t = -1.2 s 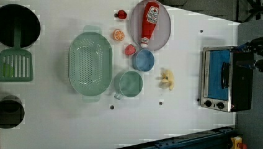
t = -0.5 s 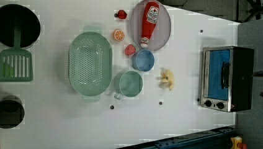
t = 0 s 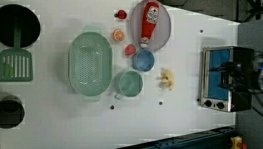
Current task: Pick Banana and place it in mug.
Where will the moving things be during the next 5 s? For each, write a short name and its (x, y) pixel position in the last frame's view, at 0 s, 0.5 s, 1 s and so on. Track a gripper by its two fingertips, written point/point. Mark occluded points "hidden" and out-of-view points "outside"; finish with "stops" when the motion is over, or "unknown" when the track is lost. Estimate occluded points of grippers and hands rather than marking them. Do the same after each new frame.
peeled toy banana: (167, 79) (167, 79) (167, 80) (167, 79) (167, 77) (177, 78) (195, 79) (213, 81) (192, 91) (153, 100) (134, 94)
robot gripper: (209, 70)/(218, 86) (184, 73)/(193, 87) (169, 77)/(179, 88) (166, 76)/(175, 85) (166, 75)/(174, 81) (175, 75)/(183, 80) (192, 76)/(202, 82) (210, 77)/(221, 84) (189, 86)/(200, 94) (151, 95)/(161, 103) (133, 88)/(141, 98)

